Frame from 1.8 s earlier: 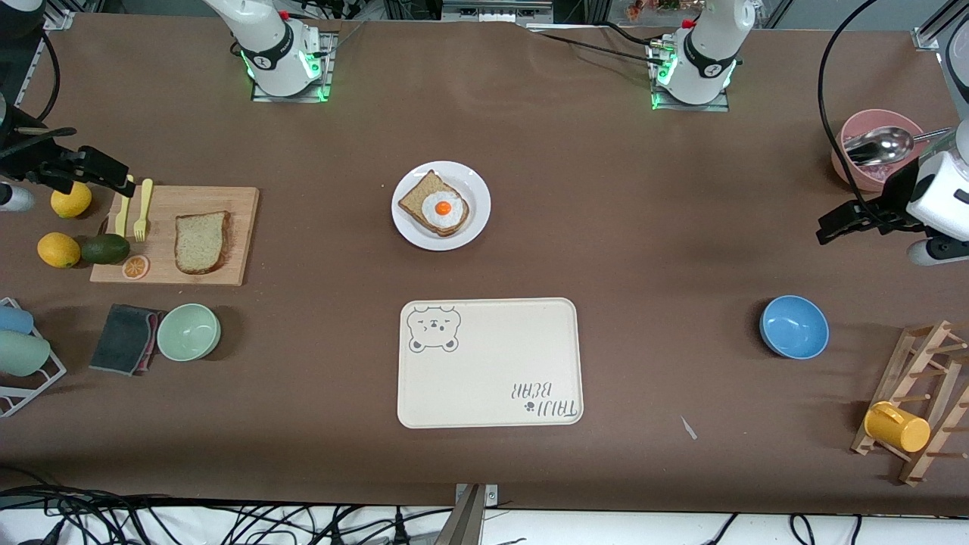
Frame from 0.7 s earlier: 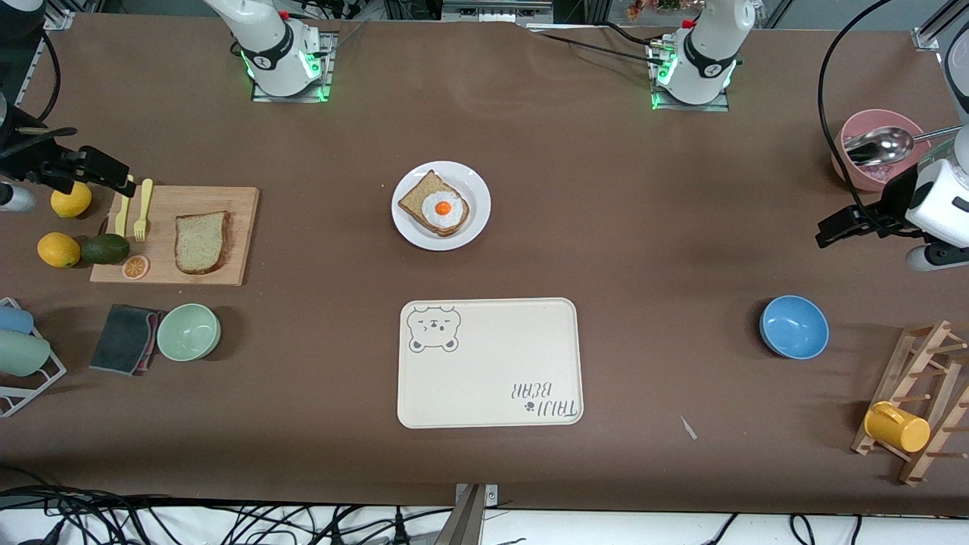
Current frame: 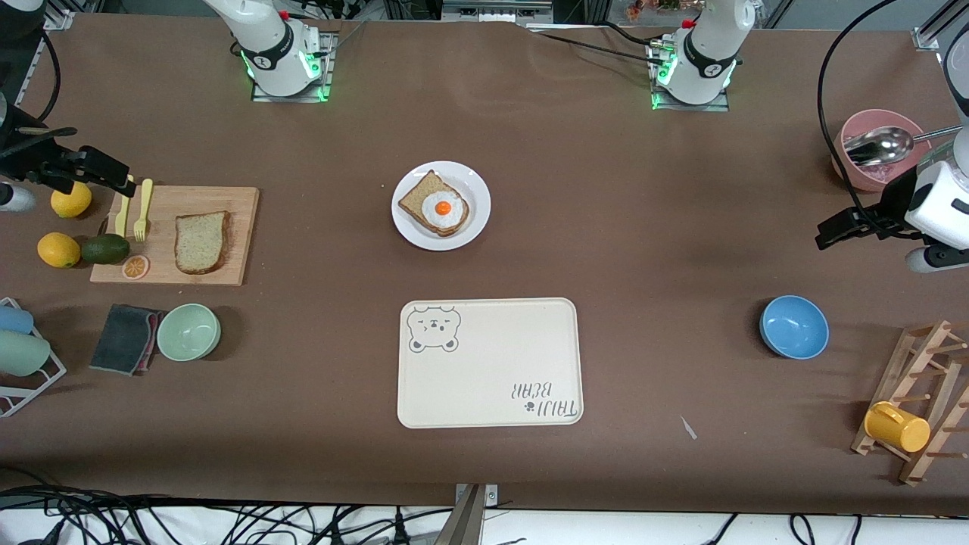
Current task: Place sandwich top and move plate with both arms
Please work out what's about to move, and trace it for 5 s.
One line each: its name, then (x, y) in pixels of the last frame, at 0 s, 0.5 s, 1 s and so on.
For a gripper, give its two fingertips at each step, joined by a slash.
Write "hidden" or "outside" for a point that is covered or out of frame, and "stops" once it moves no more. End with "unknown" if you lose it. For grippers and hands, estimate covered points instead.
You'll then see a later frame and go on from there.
robot's right gripper: (74, 189)/(130, 192) (74, 189)/(130, 192) (74, 189)/(131, 192) (78, 191)/(134, 193) (135, 221)/(188, 221) (166, 232)/(216, 231) (176, 243)/(218, 245) (191, 243)/(220, 247) (196, 242)/(225, 246) (202, 241)/(226, 244) (210, 242)/(223, 243)

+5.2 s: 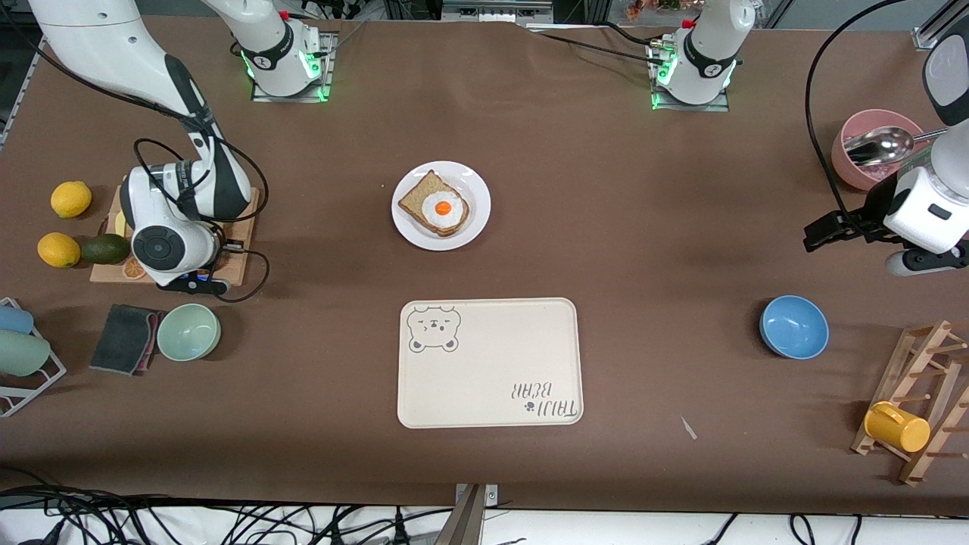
plain bread slice: (200, 242) (200, 242) hidden hidden hidden (426, 203) (433, 199) (436, 198) hidden hidden hidden
robot's left gripper: (808, 246)/(864, 238) (806, 245)/(862, 237) (806, 245)/(861, 237) (806, 245)/(861, 237) (804, 246)/(859, 238) (803, 248)/(857, 240) (803, 251)/(857, 243) (801, 253)/(855, 245) (798, 255)/(852, 247) (778, 260)/(829, 253) (708, 265)/(753, 263)
robot's right gripper: (215, 242)/(221, 243) (216, 245)/(219, 245) (212, 245)/(215, 245) (252, 233)/(255, 233) (336, 208)/(339, 209) (421, 176)/(423, 177) (450, 189)/(452, 190) (450, 198)/(458, 201) (435, 207)/(472, 221) (346, 231)/(393, 241) (235, 245)/(286, 242)

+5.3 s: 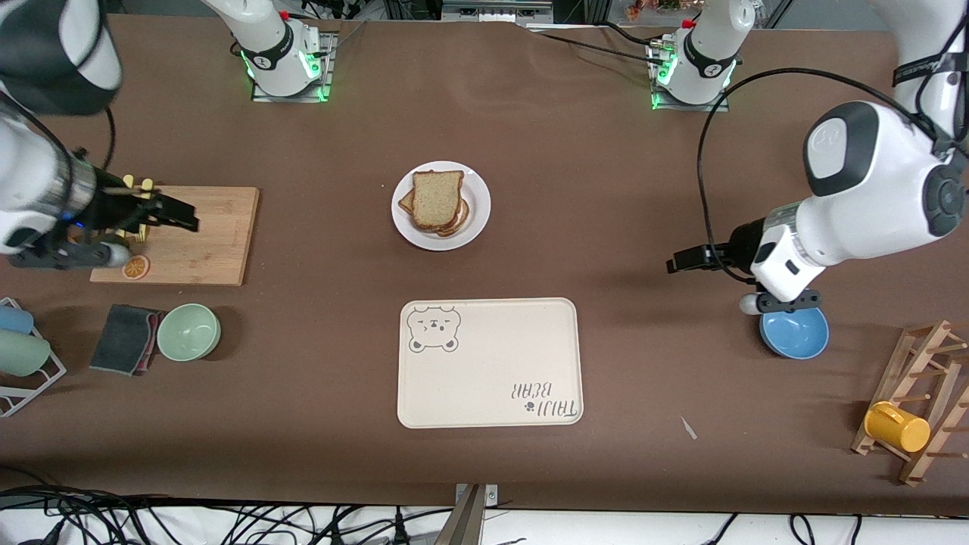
robot's left gripper: (669, 266)/(709, 265) (621, 260)/(652, 260) (590, 246)/(614, 251) (557, 226)/(578, 235) (522, 213)/(540, 225) (494, 204)/(515, 214) (471, 203)/(492, 211) (469, 210)/(483, 215) (471, 211)/(479, 214) stops
robot's right gripper: (142, 228)/(195, 226) (72, 182)/(132, 183) (71, 194)/(127, 196) (58, 190)/(115, 192) stops

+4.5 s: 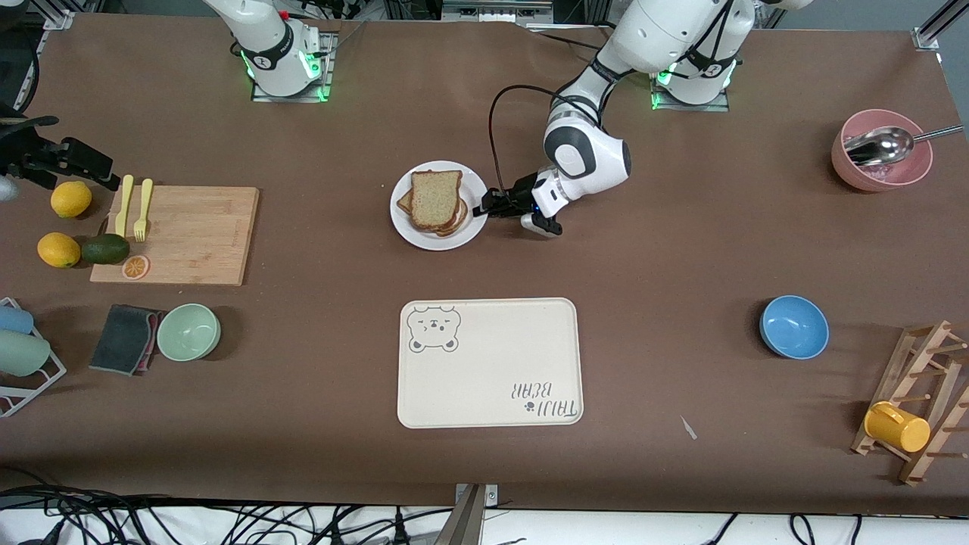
plain bread slice: (434, 198) (433, 200) (434, 208) (435, 216) (437, 226) (441, 252) (449, 289) (462, 327) (470, 344) stops
white plate: (439, 204) (438, 206) (439, 213) (441, 220) (443, 230) (448, 257) (454, 293) (467, 330) (475, 347) stops
bread slice with fried egg: (433, 204) (432, 206) (433, 213) (435, 220) (437, 229) (440, 255) (446, 292) (459, 329) (468, 345) stops
robot's left gripper: (473, 213)/(478, 215) (473, 214)/(475, 215) (471, 214)/(473, 215) (474, 221)/(475, 222) (481, 234)/(482, 234) (488, 256)/(489, 257) (496, 293)/(497, 294) (508, 328)/(509, 328) (518, 346)/(519, 346) stops

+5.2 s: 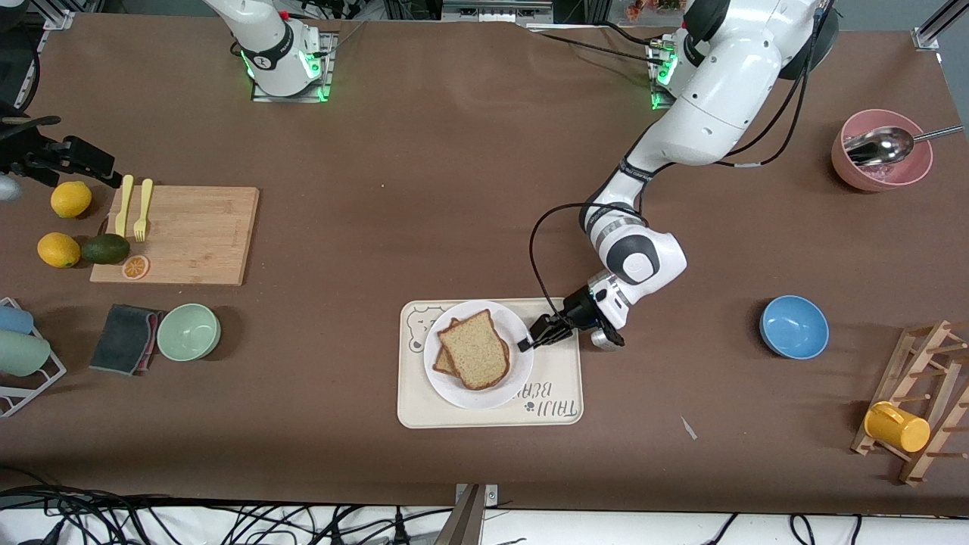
robot's left gripper: (519, 349)/(522, 350) (532, 363)/(543, 366) (544, 380)/(555, 376) (578, 385)/(598, 379) (620, 355)/(650, 352) (685, 329)/(726, 328) (764, 280)/(815, 278) (796, 244)/(850, 242) (812, 236)/(870, 234) stops

